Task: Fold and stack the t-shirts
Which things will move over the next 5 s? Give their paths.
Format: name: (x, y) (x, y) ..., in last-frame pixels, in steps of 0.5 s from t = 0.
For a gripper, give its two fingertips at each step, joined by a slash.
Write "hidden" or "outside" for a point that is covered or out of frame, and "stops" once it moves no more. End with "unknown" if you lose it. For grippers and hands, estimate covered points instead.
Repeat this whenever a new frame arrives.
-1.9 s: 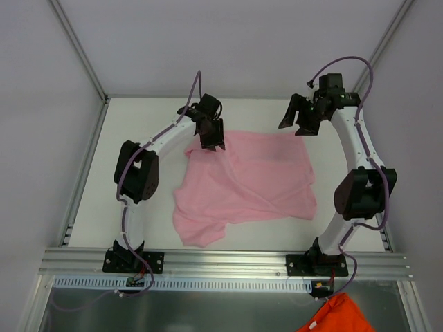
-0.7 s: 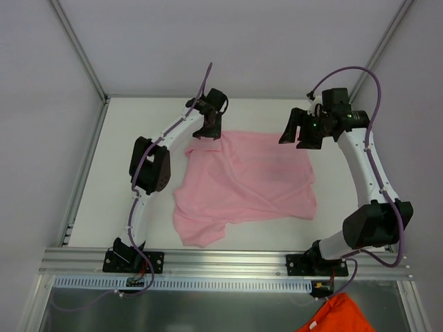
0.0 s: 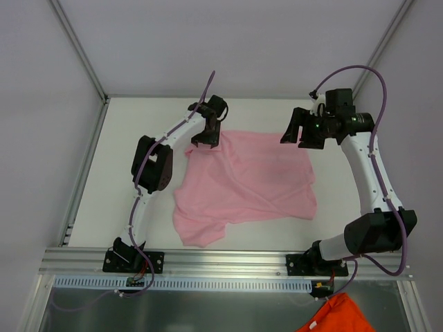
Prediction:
robot's left gripper: (198, 146)/(210, 147) (200, 152)/(202, 152) (199, 151)/(200, 151) (201, 137)/(201, 137) (194, 138)/(207, 139) (205, 139)/(217, 140) (209, 143)/(220, 145) (206, 145)/(216, 147) (207, 145)/(212, 146) (208, 148)/(209, 148) (206, 137)/(207, 137)
robot's right gripper: (282, 141)/(299, 145) (283, 142)/(300, 146) (283, 146)/(300, 150) (280, 155)/(297, 158) (282, 157)/(299, 160) (282, 158)/(300, 161) (283, 159)/(301, 161) (285, 163)/(303, 164) stops

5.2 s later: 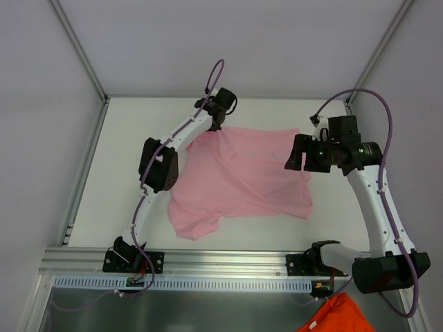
pink t-shirt: (238, 176) (237, 176) (235, 174) (232, 172) (229, 170) stops
robot's left gripper: (205, 129)/(205, 129) (190, 113)/(191, 113) (173, 108)/(174, 108) (172, 103)/(173, 103) (163, 100)/(163, 99) (164, 105)/(165, 105) (164, 106)/(165, 105) (164, 102)/(165, 102) stops
robot's right gripper: (286, 167)/(304, 168) (284, 179)/(302, 181) (283, 191)/(300, 193) (282, 198)/(298, 200) (285, 199)/(303, 202) (289, 191)/(306, 194) (285, 189)/(299, 192) (286, 195)/(299, 197) (291, 195)/(295, 196) (297, 190)/(297, 190) (311, 178)/(311, 178)

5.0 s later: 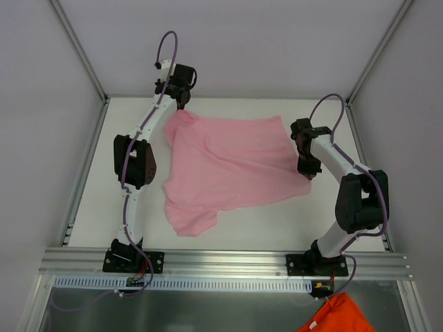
robot's left gripper: (163, 101)/(163, 101) (162, 100)/(163, 100) (154, 100)/(174, 95) (180, 111)/(202, 108) (194, 132)/(207, 130) (190, 131)/(194, 129) (184, 136)/(200, 129) (199, 132)/(219, 126) (208, 177)/(228, 173) (206, 184)/(224, 179) (202, 191)/(215, 187)
robot's right gripper: (311, 178)/(311, 178) (302, 171)/(320, 172) (295, 162)/(314, 164) (287, 156)/(305, 157) (288, 143)/(307, 145) (305, 152)/(326, 155) (304, 166)/(324, 169) (297, 169)/(317, 171) (296, 166)/(315, 168) (300, 158)/(320, 160) (301, 153)/(323, 154)

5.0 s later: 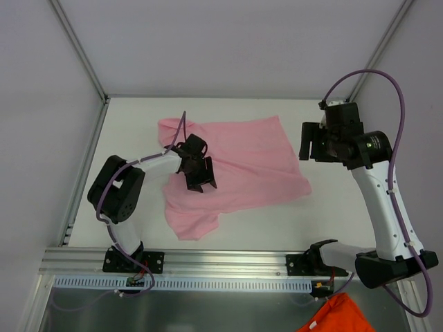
pink t-shirt: (228, 170) (217, 177) stops
robot's left gripper: (203, 190)/(216, 187) (187, 194)/(199, 189) (182, 187)/(196, 182) (179, 183)/(194, 177) (174, 170)/(191, 163) (170, 168)/(187, 161) (167, 166)/(185, 159) stops
robot's right gripper: (301, 154)/(323, 155) (302, 148)/(325, 149) (274, 165)/(291, 166) (266, 169)/(280, 170) (264, 154)/(276, 155) (268, 154)/(281, 154) (270, 154)/(282, 155) (270, 157)/(279, 159) (271, 160)/(274, 160) stops

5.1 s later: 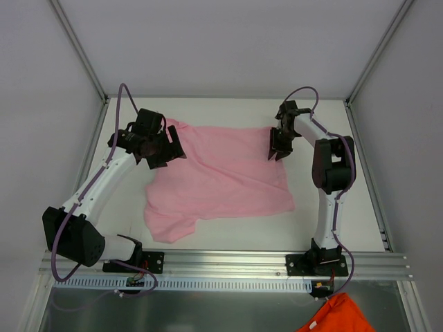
robot's left gripper: (167, 164)/(185, 156) (167, 163)/(185, 156) (168, 164)/(186, 157) (168, 166)/(186, 158) (168, 165)/(186, 157) (187, 125)/(201, 117) (177, 130)/(190, 121) (165, 129)/(178, 118) (164, 126)/(177, 115) (167, 121)/(180, 109) (168, 127)/(180, 116)
robot's right gripper: (270, 158)/(276, 160) (273, 159)/(273, 159) (280, 155)/(280, 155) (285, 150)/(285, 150) (281, 147)/(299, 146) (282, 130)/(301, 130) (281, 140)/(300, 140) (273, 136)/(291, 137) (273, 106)/(293, 112) (273, 109)/(288, 120) (273, 116)/(287, 126)

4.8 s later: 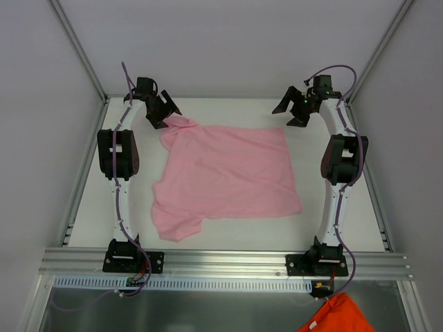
robot's left gripper: (168, 125)/(180, 114) (168, 128)/(180, 117) (171, 126)/(176, 121) (168, 129)/(176, 122) (168, 130)/(179, 120) (161, 113)/(176, 101) (155, 127)/(172, 114) (157, 123)/(173, 110) (163, 141)/(178, 129) (159, 152)/(175, 140) (153, 192)/(170, 180)
robot's right gripper: (273, 113)/(287, 124) (272, 116)/(285, 125) (272, 116)/(285, 125) (271, 123)/(284, 132) (267, 119)/(281, 126) (261, 134)/(278, 138) (273, 138)/(292, 140) (275, 140)/(294, 143) (274, 137)/(293, 141) (281, 155)/(302, 159) (287, 180)/(309, 185)

